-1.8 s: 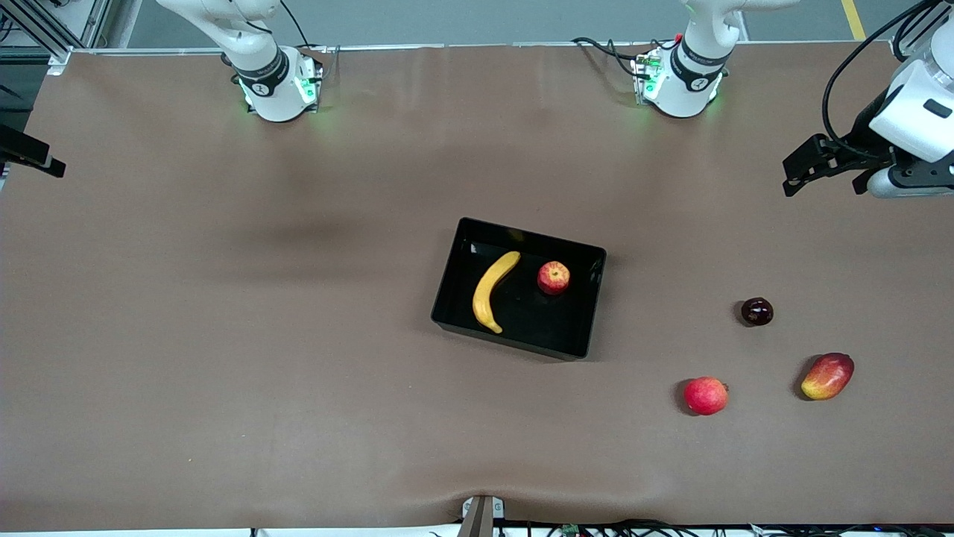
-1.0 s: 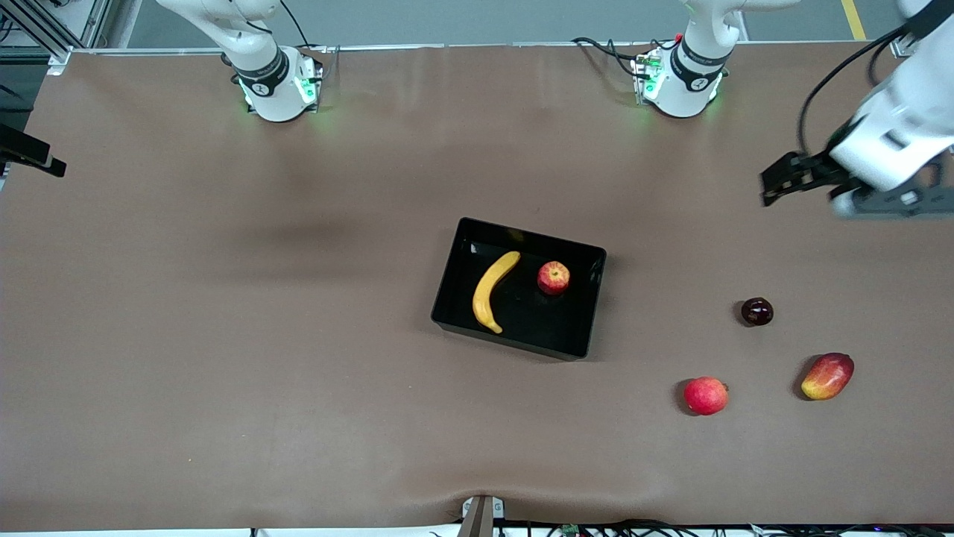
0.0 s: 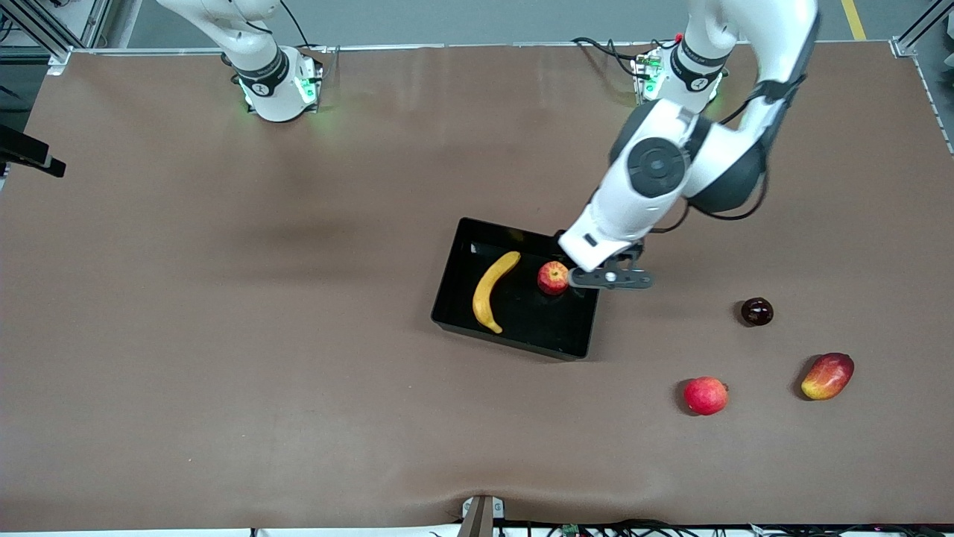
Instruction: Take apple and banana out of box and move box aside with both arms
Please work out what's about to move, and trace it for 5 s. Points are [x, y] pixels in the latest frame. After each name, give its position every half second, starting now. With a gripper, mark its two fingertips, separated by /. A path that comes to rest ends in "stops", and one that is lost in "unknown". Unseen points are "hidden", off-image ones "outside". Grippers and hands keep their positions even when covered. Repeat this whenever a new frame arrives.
red-yellow apple: [553, 277] [553, 277] hidden [553, 277] [566, 280] [633, 300] [714, 327] [737, 344] [731, 350] stops
robot's left gripper: [563, 258]/[609, 261] [532, 264]/[574, 265] [532, 270]/[571, 271] [539, 275]/[569, 275] [541, 278]/[573, 278] [614, 292]/[651, 291] [709, 319]/[745, 322] [727, 339]/[760, 343] [718, 347]/[749, 350] [714, 348]/[756, 353] [703, 335]/[751, 343]
robot's right gripper: [6, 170]/[62, 171] [5, 170]/[60, 171] [5, 170]/[60, 171] [18, 178]/[70, 177] [23, 184]/[75, 183] stops

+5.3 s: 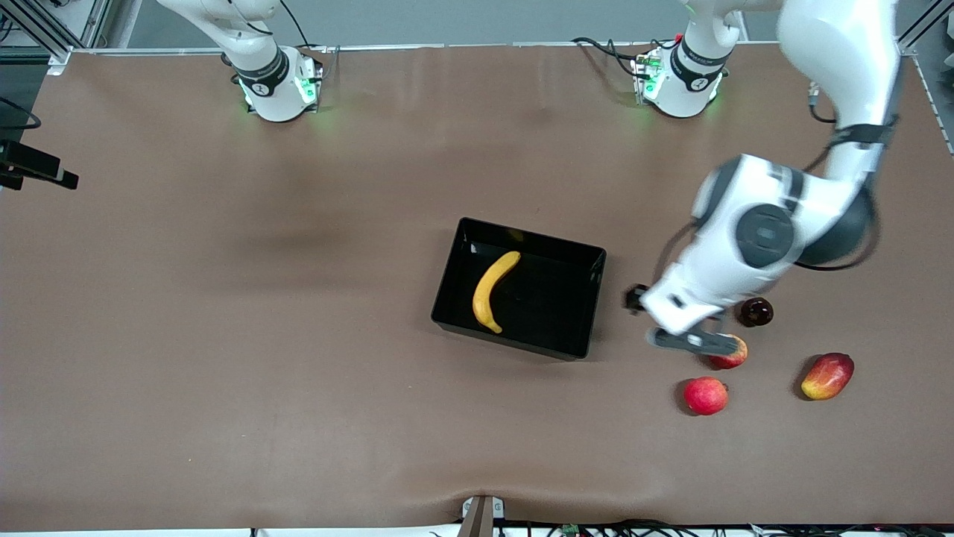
yellow banana: [492, 291] [492, 291] [492, 291] [493, 295] [495, 305] [540, 320] [656, 357] [745, 373] [775, 394] [767, 395] [766, 395]
robot's left gripper: [632, 310]/[681, 316] [510, 267]/[554, 276] [469, 275]/[507, 286] [479, 279]/[500, 285] [481, 294]/[495, 299] [506, 294]/[523, 300] [640, 336]/[658, 342] [734, 355]/[751, 362] [763, 376]/[780, 384] [752, 382]/[767, 389] [753, 383]/[778, 395]
robot's right gripper: [24, 184]/[75, 183] [24, 184]/[75, 183] [24, 184]/[75, 183] [33, 190]/[83, 189] [49, 202]/[97, 202] [56, 208]/[107, 204] [154, 218]/[206, 216] [264, 260]/[310, 261] [390, 267]/[432, 272] [433, 269]/[471, 275] [453, 275]/[463, 277]

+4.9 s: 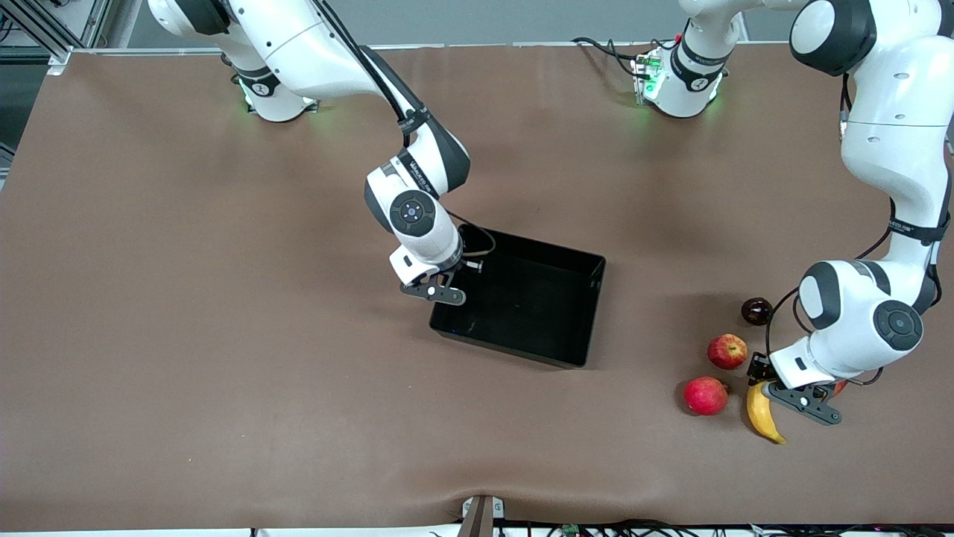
black box: [517, 295] [513, 298] [423, 306] [320, 315] [219, 323] [209, 321] stops
robot's left gripper: [752, 383]/[772, 392] [763, 376]/[809, 396] [764, 329]/[817, 344] [781, 281]/[840, 291] [782, 262]/[843, 265] [812, 255]/[877, 255] [825, 226]/[893, 224] [829, 202]/[896, 198] stops
robot's right gripper: [450, 273]/[468, 276] [447, 276]/[449, 276] [355, 279]/[357, 280] [225, 294]/[227, 294] [153, 306]/[155, 306] [145, 312]/[147, 312] [137, 311]/[149, 311] [77, 344]/[118, 335] [36, 338]/[89, 321] [22, 222]/[82, 219] [23, 152]/[86, 150]

